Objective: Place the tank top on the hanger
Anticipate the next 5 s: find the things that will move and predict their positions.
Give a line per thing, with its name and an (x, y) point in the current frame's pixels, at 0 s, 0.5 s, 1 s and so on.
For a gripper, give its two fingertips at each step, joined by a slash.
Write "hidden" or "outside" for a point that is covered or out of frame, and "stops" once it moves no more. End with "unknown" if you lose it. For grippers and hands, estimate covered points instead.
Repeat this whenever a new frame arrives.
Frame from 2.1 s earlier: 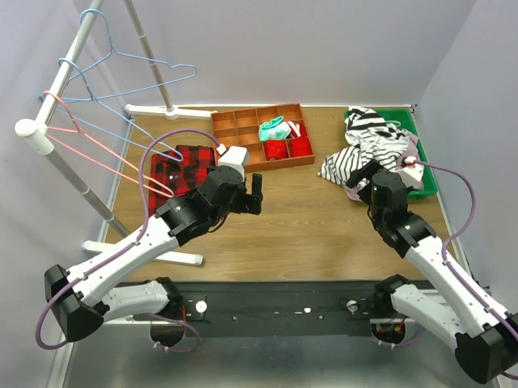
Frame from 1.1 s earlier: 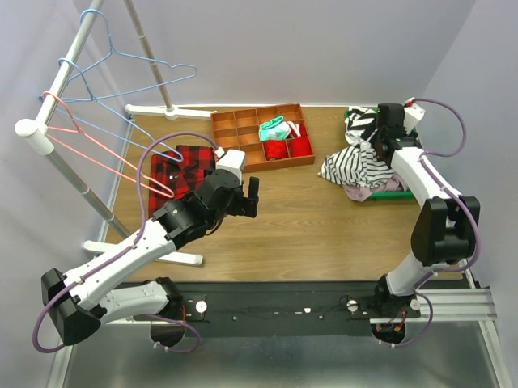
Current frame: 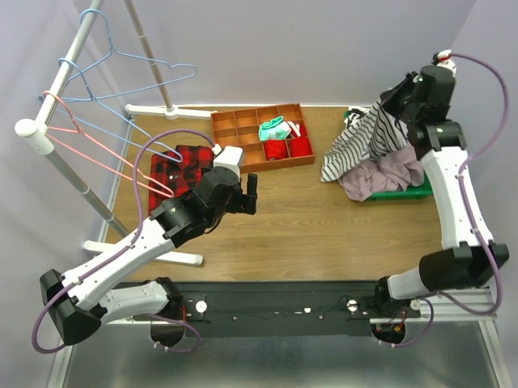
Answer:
thin-striped black and white tank top: (366, 139) (336, 150) (314, 173) (285, 199) (276, 216) (275, 218) (275, 217) (277, 208) (292, 153) (291, 200) (293, 210)
blue wire hanger: (109, 119) (109, 119) (109, 118) (108, 116) (99, 108) (99, 122) (110, 116) (109, 121) (108, 111) (111, 114) (110, 121)
pink wire hanger: (97, 152) (97, 152) (97, 152) (97, 150) (93, 138) (95, 156) (100, 145) (99, 153) (77, 135) (105, 133) (106, 132)
robot's left gripper: (228, 190)/(256, 196) (222, 181)/(251, 184) (209, 174)/(238, 174) (206, 186)/(233, 181) (229, 213)/(247, 209) (233, 234)/(250, 231) (237, 235)/(251, 232) (249, 222)/(249, 222) (245, 160)/(245, 160) (259, 196)/(259, 196) (256, 231)/(273, 234)
robot's right gripper: (381, 97)/(381, 97) (319, 106)/(319, 106) (293, 97)/(293, 97) (273, 205)/(274, 204) (274, 209)/(293, 207) (281, 183)/(299, 183) (285, 183)/(289, 183) (305, 160)/(305, 160) (341, 82)/(341, 82) (329, 192)/(329, 192) (329, 221)/(342, 225)

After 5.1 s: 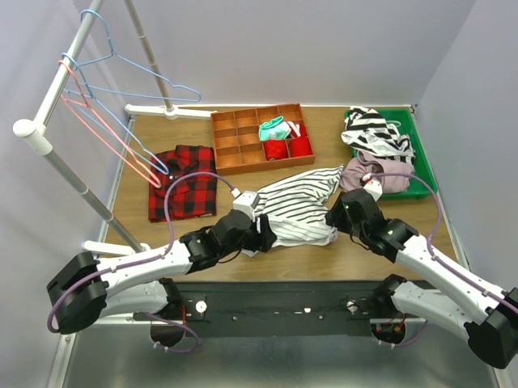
blue wire hanger: (123, 76) (123, 75) (122, 76) (122, 76) (122, 76) (122, 76) (122, 75) (123, 73) (134, 55) (148, 37) (204, 79)
robot's left gripper: (259, 232)/(276, 237) (260, 225)/(278, 232) (274, 171)/(298, 175) (197, 91)/(222, 82) (162, 73)/(181, 61) (136, 57)/(156, 44) (127, 65)/(145, 53) (134, 72)/(144, 65) (143, 68)/(143, 68) (148, 57)/(148, 57) (204, 78)/(204, 78)
robot's right gripper: (327, 215)/(342, 220) (321, 187)/(337, 191) (315, 180)/(332, 183) (311, 185)/(327, 188) (303, 196)/(319, 197) (300, 197)/(316, 198) (297, 195)/(313, 196) (296, 199)/(313, 199) (296, 199)/(313, 199) (296, 199)/(313, 199) (306, 188)/(323, 190)

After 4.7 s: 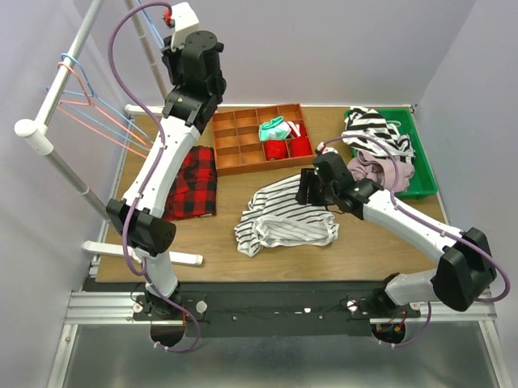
blue wire hanger: (163, 39) (231, 105) (250, 176) (265, 223) (275, 230) (283, 230) (287, 230) (289, 231) (291, 231) (294, 231) (298, 231)
robot's left gripper: (163, 58)/(163, 58) (225, 114)/(225, 114) (253, 201)/(253, 201) (241, 235)/(241, 235) (257, 242)/(257, 242) (270, 236)/(270, 236) (273, 236)/(273, 236) (276, 238)/(276, 238) (278, 238)/(278, 238) (282, 237)/(282, 237) (285, 238)/(285, 238)
robot's right gripper: (297, 198)/(314, 198) (315, 187)/(332, 191) (327, 213)/(340, 218) (332, 226)/(341, 229) (331, 227)/(340, 231) (334, 227)/(334, 227) (329, 223)/(339, 226) (335, 228)/(343, 231) (334, 232)/(341, 235) (337, 231)/(338, 232) (332, 234)/(340, 237)

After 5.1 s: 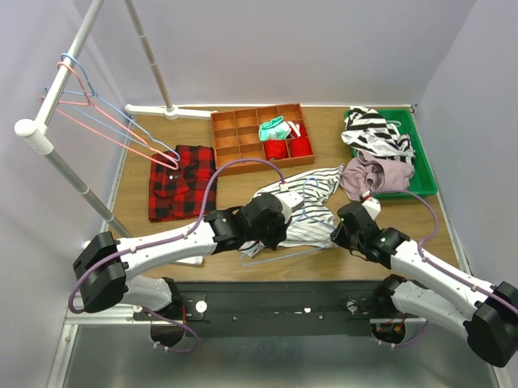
blue wire hanger: (299, 231) (301, 219) (305, 216) (311, 217) (314, 221) (317, 226) (318, 228) stops
robot's left gripper: (286, 238)/(286, 238) (293, 228)/(293, 228) (300, 222)/(300, 222) (306, 226)/(306, 226) (310, 227)/(310, 227) (309, 224)/(316, 230) (275, 211)/(286, 215) (249, 232)/(254, 233) (256, 230)/(262, 231) (264, 226)/(264, 226) (262, 226)/(262, 226)
robot's right gripper: (332, 234)/(338, 237) (329, 201)/(329, 201) (328, 197)/(339, 200) (311, 184)/(324, 183) (313, 197)/(321, 197) (326, 201)/(326, 201) (327, 202)/(327, 202) (328, 204)/(328, 204) (328, 203)/(328, 203) (331, 203)/(331, 203) (336, 205)/(336, 205)

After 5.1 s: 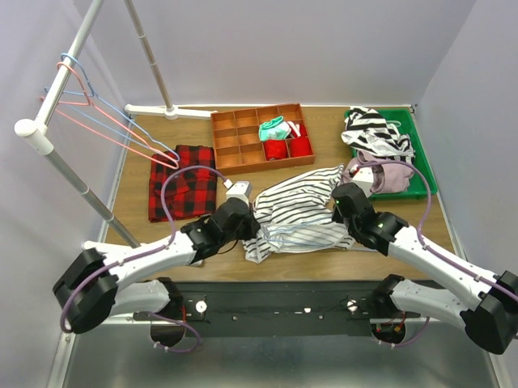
thin-striped black and white tank top: (299, 216) (299, 213) (295, 207) (294, 185) (301, 149) (304, 147) (298, 182) (294, 187) (292, 188) stops
blue wire hanger: (321, 230) (319, 222) (315, 195) (308, 146) (305, 96) (311, 103) (294, 152) (291, 155) (290, 154) (290, 151) (289, 146)
robot's left gripper: (260, 226)/(260, 226) (257, 223)/(257, 223) (270, 196)/(270, 196) (262, 151)/(275, 154) (227, 97)/(245, 103) (230, 104)/(251, 115) (253, 150)/(267, 165) (267, 163)/(281, 178) (273, 169)/(284, 178) (275, 178)/(282, 183) (275, 178)/(275, 178)
robot's right gripper: (338, 205)/(338, 205) (341, 199)/(341, 199) (326, 182)/(326, 182) (321, 128)/(321, 128) (342, 32)/(342, 32) (326, 50)/(326, 50) (297, 100)/(297, 100) (292, 106)/(292, 106) (287, 108)/(287, 108) stops

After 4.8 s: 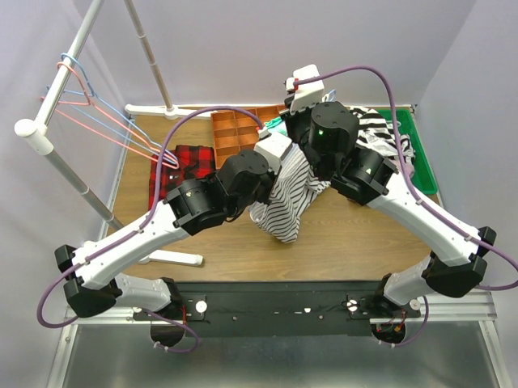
thin-striped black and white tank top: (288, 190) (290, 184) (293, 178) (291, 140) (245, 91) (192, 81) (193, 85) (202, 81) (194, 94) (186, 109) (183, 113)
blue wire hanger: (288, 148) (290, 142) (290, 139) (275, 95) (237, 46) (208, 20) (202, 19) (207, 25) (185, 41) (152, 55) (140, 58)
robot's left gripper: (275, 178)/(275, 178) (275, 178)/(275, 178) (276, 175)/(276, 175) (269, 169)/(269, 169) (248, 75)/(248, 75) (230, 59)/(230, 59) (215, 58)/(215, 58) (219, 66)/(219, 66) (201, 82)/(201, 82) (192, 93)/(192, 93) (177, 90)/(177, 90)
robot's right gripper: (289, 107)/(289, 107) (275, 114)/(305, 102) (288, 122)/(324, 112) (298, 141)/(331, 132) (302, 145)/(335, 141) (308, 146)/(341, 146) (304, 152)/(337, 152) (300, 162)/(332, 161) (297, 169)/(329, 168) (295, 175)/(325, 174) (296, 177)/(326, 175)

